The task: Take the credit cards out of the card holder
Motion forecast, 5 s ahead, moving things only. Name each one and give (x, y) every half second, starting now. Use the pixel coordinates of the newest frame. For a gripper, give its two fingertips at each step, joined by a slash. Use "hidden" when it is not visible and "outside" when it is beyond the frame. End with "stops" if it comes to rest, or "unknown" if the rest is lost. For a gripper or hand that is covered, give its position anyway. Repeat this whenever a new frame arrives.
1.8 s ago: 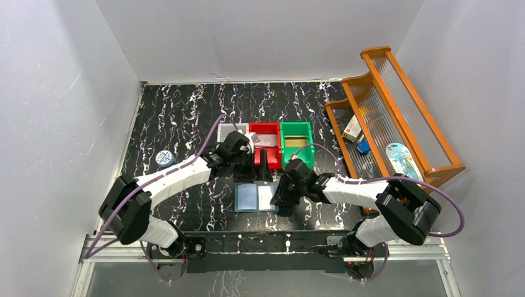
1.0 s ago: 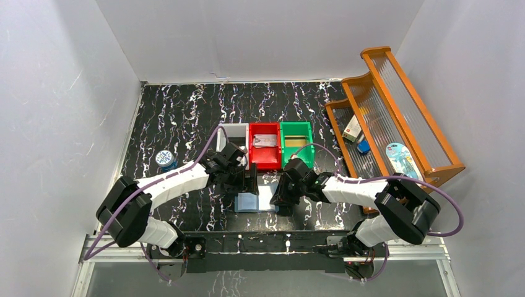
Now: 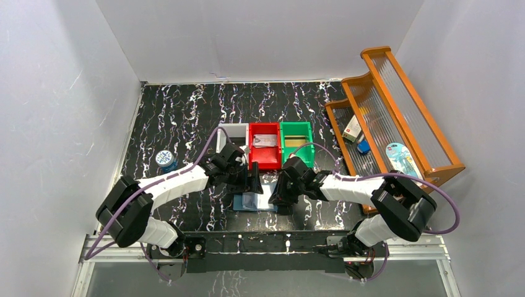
silver credit card: hidden (261, 198) (261, 199) (258, 198) (258, 196) (257, 196) (256, 196) (256, 196) (255, 195) (250, 194) (250, 194)
robot's left gripper: (246, 194)/(262, 192) (261, 189)/(275, 187) (256, 191)/(272, 189) (245, 194)/(262, 193) (243, 195)/(260, 192) (243, 195)/(254, 193) (243, 196)/(252, 191) (248, 197)/(252, 193) (247, 197)/(248, 197) (244, 197)/(245, 196) (243, 196)/(244, 195)
robot's right gripper: (269, 201)/(273, 203) (271, 196)/(277, 198) (275, 184)/(281, 187) (263, 189)/(268, 190) (261, 193)/(264, 195) (262, 196)/(264, 196) (261, 196)/(263, 197) (261, 196)/(263, 197) (261, 196)/(263, 197) (261, 196)/(263, 197) (262, 190)/(265, 192)

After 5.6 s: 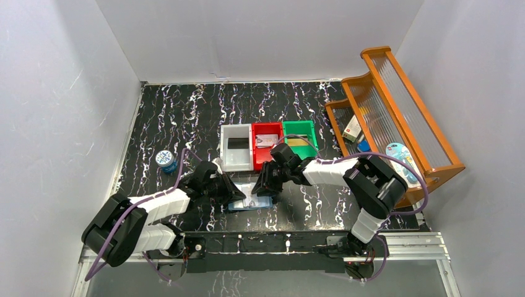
silver credit card: (249, 194) (248, 194) (247, 193) (245, 185) (245, 179) (246, 170) (249, 168) (250, 168) (261, 157) (274, 143) (272, 141)
robot's left gripper: (244, 197)/(245, 196) (248, 196)/(249, 195) (244, 196)/(245, 196) (244, 183)/(244, 182) (244, 178)/(245, 178) (244, 171)/(244, 170) (247, 169)/(248, 168) (247, 170)/(248, 169) (234, 173)/(246, 168) (222, 173)/(239, 168) (217, 178)/(235, 172)
robot's right gripper: (252, 192)/(257, 194) (252, 193)/(257, 195) (256, 197)/(261, 199) (257, 186)/(267, 189) (263, 166)/(280, 170) (258, 165)/(266, 169) (252, 166)/(254, 168) (251, 166)/(251, 166) (255, 165)/(255, 165) (268, 151)/(268, 151) (277, 138)/(277, 138)

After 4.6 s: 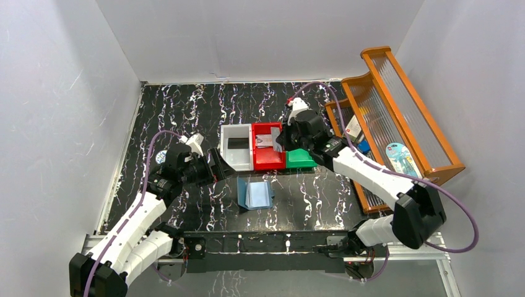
silver credit card: (276, 139) (271, 141) stops
robot's left gripper: (217, 177)/(235, 171) (217, 181)/(235, 175) (215, 184)/(234, 177) (213, 185)/(232, 178) (212, 185)/(232, 178) (213, 185)/(232, 178) (215, 185)/(234, 178) (222, 188)/(239, 182) (231, 195)/(245, 191) (234, 195)/(238, 194) (232, 200)/(235, 199)
robot's right gripper: (277, 139)/(277, 139) (271, 139)/(271, 139) (269, 134)/(269, 134) (269, 138)/(269, 135) (267, 143)/(268, 136) (266, 141)/(270, 133) (261, 141)/(272, 137) (263, 181)/(272, 183) (256, 189)/(265, 192) (258, 193)/(265, 195) (248, 189)/(253, 191)

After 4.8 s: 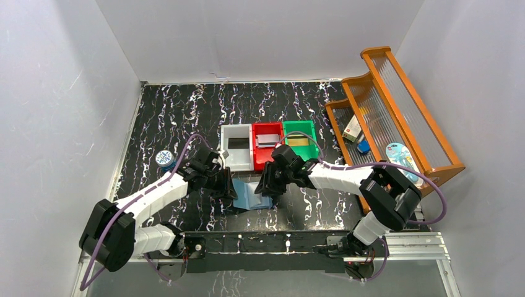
robot's right gripper: (255, 192)/(262, 194) (244, 190)/(250, 193) (233, 194)/(242, 198) (234, 195)/(245, 200) (235, 196)/(248, 201) (235, 194)/(246, 199) (234, 192)/(245, 196) (238, 184)/(246, 186) (252, 188)/(254, 188) (240, 191)/(243, 192) (241, 195)/(245, 196)

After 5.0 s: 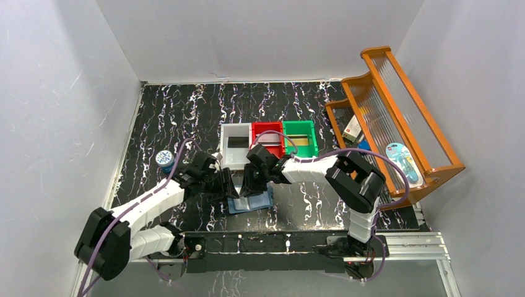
robot's right gripper: (240, 195)/(244, 195) (237, 185)/(245, 186) (253, 190)/(264, 191) (254, 193)/(266, 194) (255, 193)/(267, 194) (256, 195)/(266, 196) (255, 196)/(267, 197) (255, 195)/(268, 195) (254, 195)/(264, 196) (247, 196)/(258, 197) (232, 193)/(241, 194)

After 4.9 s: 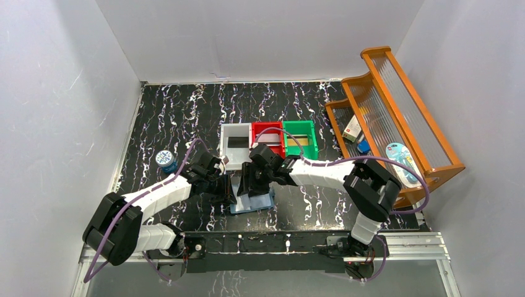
robot's right gripper: (238, 194)/(248, 195) (230, 192)/(239, 193) (253, 191)/(266, 192) (254, 197)/(266, 197) (253, 196)/(262, 197) (239, 191)/(249, 192) (232, 194)/(241, 196) (249, 191)/(263, 193) (250, 193)/(264, 194) stops

